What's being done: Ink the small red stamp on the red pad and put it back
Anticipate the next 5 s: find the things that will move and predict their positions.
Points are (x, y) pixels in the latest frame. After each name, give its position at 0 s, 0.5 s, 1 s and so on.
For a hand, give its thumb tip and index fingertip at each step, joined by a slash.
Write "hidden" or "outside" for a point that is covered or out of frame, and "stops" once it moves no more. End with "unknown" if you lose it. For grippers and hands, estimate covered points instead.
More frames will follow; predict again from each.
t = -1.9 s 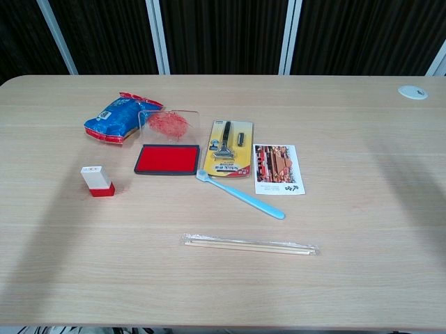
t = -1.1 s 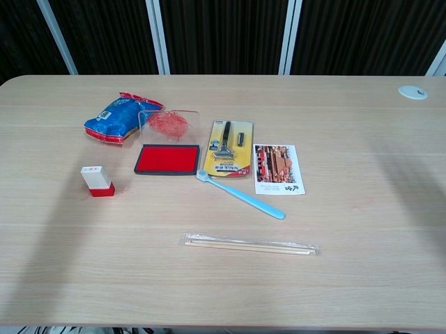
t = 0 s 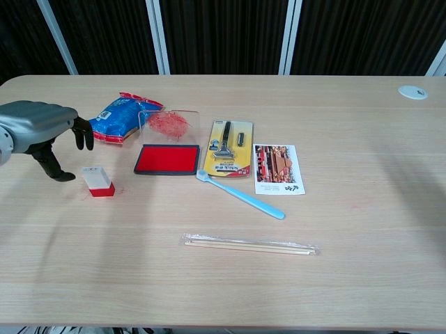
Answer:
small red and white stamp: (98, 182) (98, 182) (98, 182) (98, 182) (101, 174) (114, 153) (134, 137) (152, 143) (152, 149) stops
left robot hand: (72, 177)/(90, 148) (86, 185)/(101, 161) (90, 186)/(102, 169) (93, 185)/(102, 171) (97, 177)/(106, 164) (110, 156)/(121, 143) (130, 140)/(142, 127) (149, 145)/(160, 133) (149, 151)/(160, 139) (150, 154)/(160, 143) (149, 156)/(159, 144)

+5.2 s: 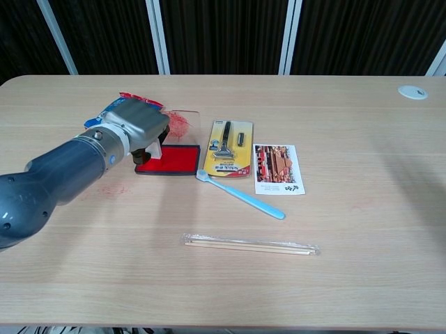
small red and white stamp: (152, 152) (153, 152) (151, 153) (151, 152) (148, 146) (119, 147) (91, 165) (97, 174) (101, 177) stops
left robot hand: (148, 156)/(158, 144) (150, 154)/(160, 143) (148, 156)/(157, 144) (148, 155)/(158, 143) (144, 148)/(155, 136) (116, 150)/(127, 138) (88, 169)/(99, 156) (94, 177)/(105, 165) (98, 180)/(108, 168) (96, 185)/(107, 169) (90, 191)/(108, 163)

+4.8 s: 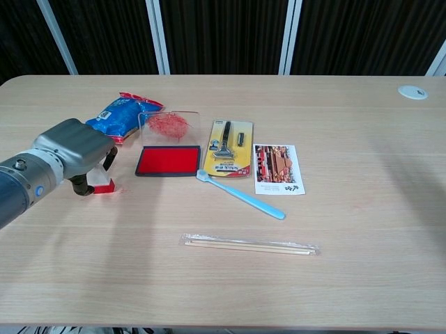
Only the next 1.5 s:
left robot hand: (92, 189)/(105, 169) (86, 193)/(112, 154) (76, 154)/(108, 88) outside

